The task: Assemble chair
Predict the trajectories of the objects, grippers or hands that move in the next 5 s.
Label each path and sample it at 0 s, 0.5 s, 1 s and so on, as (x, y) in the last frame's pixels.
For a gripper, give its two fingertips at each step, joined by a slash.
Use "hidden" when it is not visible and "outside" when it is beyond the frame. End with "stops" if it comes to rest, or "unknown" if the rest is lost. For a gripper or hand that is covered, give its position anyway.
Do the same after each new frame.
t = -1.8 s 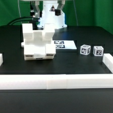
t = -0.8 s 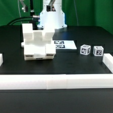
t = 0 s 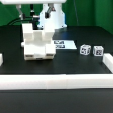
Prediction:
white chair assembly: (39, 42) (38, 43) (41, 47) (42, 48) stops
gripper: (25, 19)/(45, 18) (25, 25)/(45, 25) (29, 34)/(50, 34) (38, 37)/(59, 37) (37, 27)/(59, 26) (65, 25)/(85, 26) (79, 28)/(99, 30) (90, 33)/(109, 35) (94, 38)/outside (96, 41)/outside (93, 47)/(111, 46)

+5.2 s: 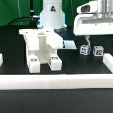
white tagged cube nut: (98, 51) (98, 51) (98, 51) (98, 51) (93, 48) (88, 42) (82, 35) (73, 25) (61, 21) (54, 21) (52, 22)
gripper: (93, 47)/(111, 47) (91, 53)/(109, 53) (92, 53)/(109, 53) (91, 53)/(104, 52) (91, 51)/(98, 51) (80, 40)/(89, 40) (79, 37)/(87, 37) (67, 23)/(75, 23) (56, 22)/(64, 21) (52, 23)/(59, 23) (48, 25)/(55, 24)

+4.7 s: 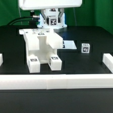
white tagged cube nut: (52, 21) (52, 23) (52, 24) (52, 25) (52, 25) (52, 25) (51, 27) (51, 27) stops
gripper: (49, 24)/(56, 23) (48, 25)/(55, 24) (48, 27)/(55, 26) (47, 27)/(55, 27) (48, 26)/(56, 26) (48, 29)/(55, 28) (47, 30)/(55, 29) (47, 30)/(55, 29) (47, 30)/(55, 29) (47, 29)/(55, 30) (48, 30)/(55, 30)

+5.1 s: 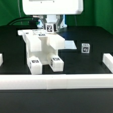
white chair assembly: (43, 49) (44, 49) (44, 49) (44, 49) (44, 49) (44, 49) (44, 49) (45, 49) (46, 49) (46, 49) (47, 49)
white tagged cube nut: (51, 28) (52, 28) (53, 28) (53, 28) (53, 28) (53, 28) (54, 28) (54, 28) (54, 28) (55, 28) (56, 28)
gripper: (48, 30)/(55, 30) (49, 30)/(55, 30) (48, 30)/(56, 30) (46, 29)/(62, 30) (44, 29)/(65, 29) (44, 30)/(65, 29) (48, 30)/(60, 29) (50, 30)/(59, 29) (49, 30)/(58, 30) (51, 30)/(58, 30) (50, 29)/(65, 30)

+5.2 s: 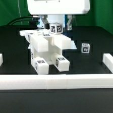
white chair assembly: (48, 49) (48, 49) (48, 49) (48, 49) (47, 49) (46, 50) (47, 50) (48, 50) (49, 50) (50, 50) (50, 50)
white tagged cube nut: (56, 28) (56, 28) (56, 28) (56, 28) (56, 28) (56, 28) (56, 28) (57, 28) (58, 29) (60, 29) (60, 29)
gripper: (49, 29)/(66, 30) (47, 30)/(67, 29) (46, 30)/(66, 28) (48, 31)/(67, 29) (49, 31)/(64, 29) (52, 30)/(60, 29) (52, 30)/(61, 30) (52, 30)/(61, 30) (54, 30)/(61, 30) (55, 30)/(61, 30) (54, 29)/(68, 30)

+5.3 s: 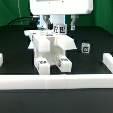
white chair assembly: (50, 50) (50, 50) (50, 50) (50, 50) (50, 50) (51, 50) (52, 50) (55, 49) (56, 49) stops
white tagged cube nut: (60, 29) (60, 29) (60, 29) (60, 29) (60, 29) (60, 29) (61, 29) (64, 29) (66, 29) stops
gripper: (52, 29)/(70, 30) (49, 30)/(69, 29) (50, 31)/(71, 30) (51, 31)/(69, 30) (56, 31)/(64, 30) (56, 31)/(64, 30) (57, 31)/(65, 31) (60, 31)/(66, 32) (60, 30)/(73, 32) (59, 30)/(77, 31) (55, 31)/(75, 31)

